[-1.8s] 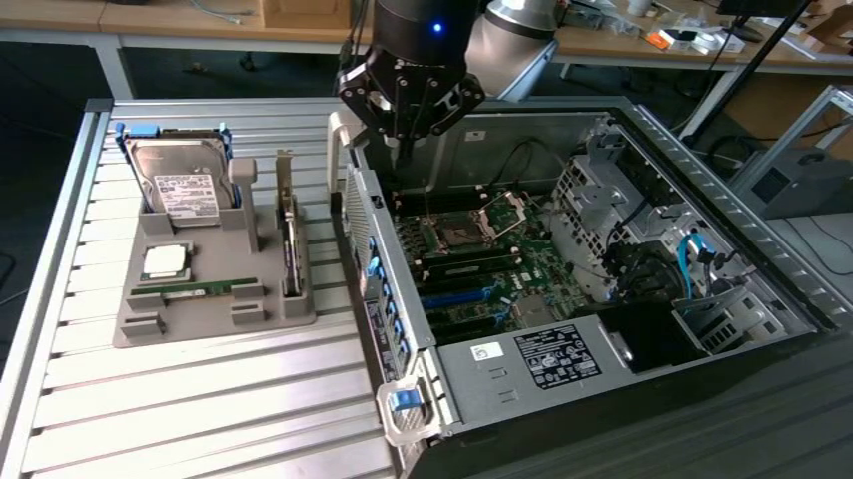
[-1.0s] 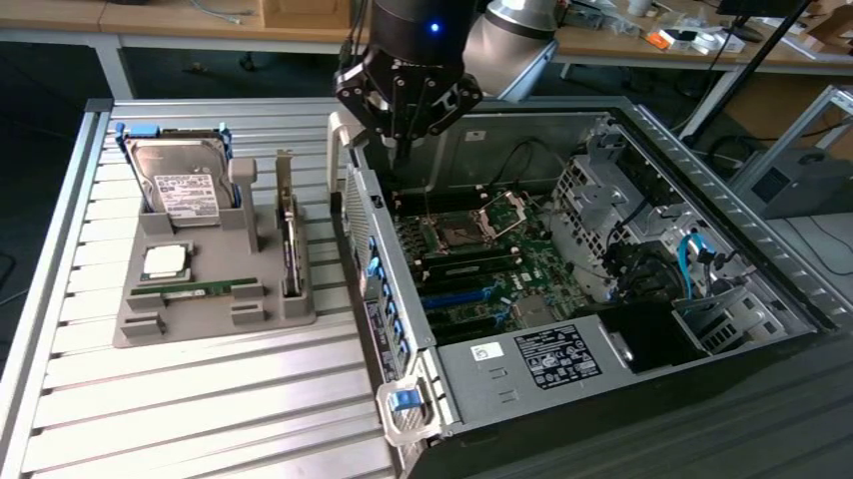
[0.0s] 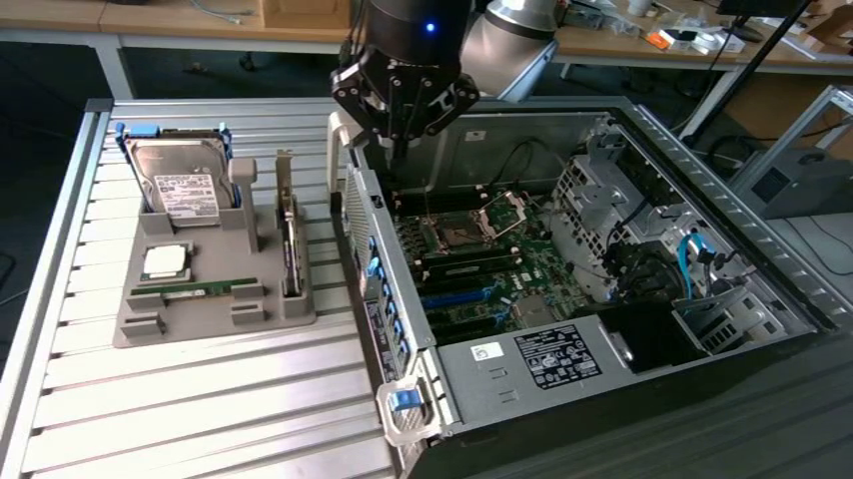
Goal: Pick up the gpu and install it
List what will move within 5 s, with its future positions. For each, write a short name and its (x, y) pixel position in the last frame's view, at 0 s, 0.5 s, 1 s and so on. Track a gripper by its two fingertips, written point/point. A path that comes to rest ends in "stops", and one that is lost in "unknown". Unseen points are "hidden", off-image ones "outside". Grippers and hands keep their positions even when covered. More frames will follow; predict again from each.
gripper: (395, 161)/(394, 161) (394, 161)/(393, 161) (392, 161)/(392, 161) (386, 162)/(386, 162) (385, 162)/(384, 162) (384, 162)/(383, 162) (382, 162)/(382, 162) (380, 162)/(380, 162) (377, 162)/(377, 162) stops

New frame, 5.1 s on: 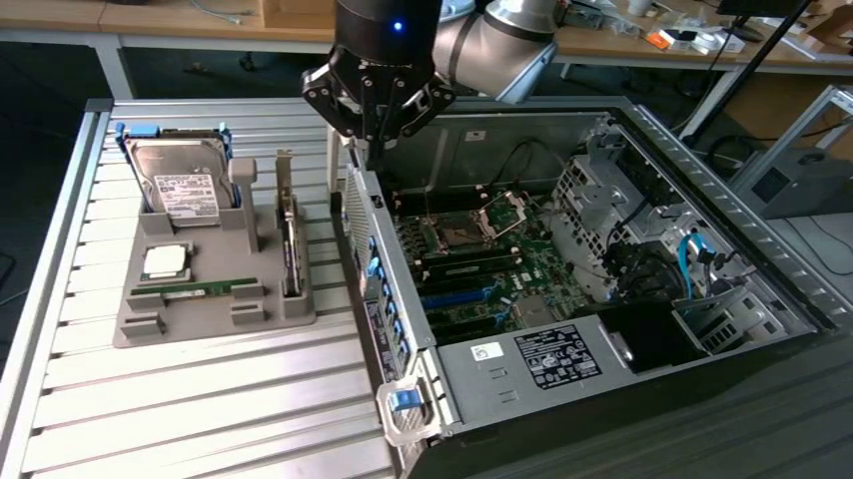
gripper: (373, 163)/(372, 163) (371, 163)/(371, 163) (370, 163)/(369, 163) (368, 163)/(367, 163) (365, 163)/(365, 163) (364, 163)/(364, 163) (364, 163)/(364, 163) (363, 163)/(363, 163) (358, 164)/(357, 164) stops

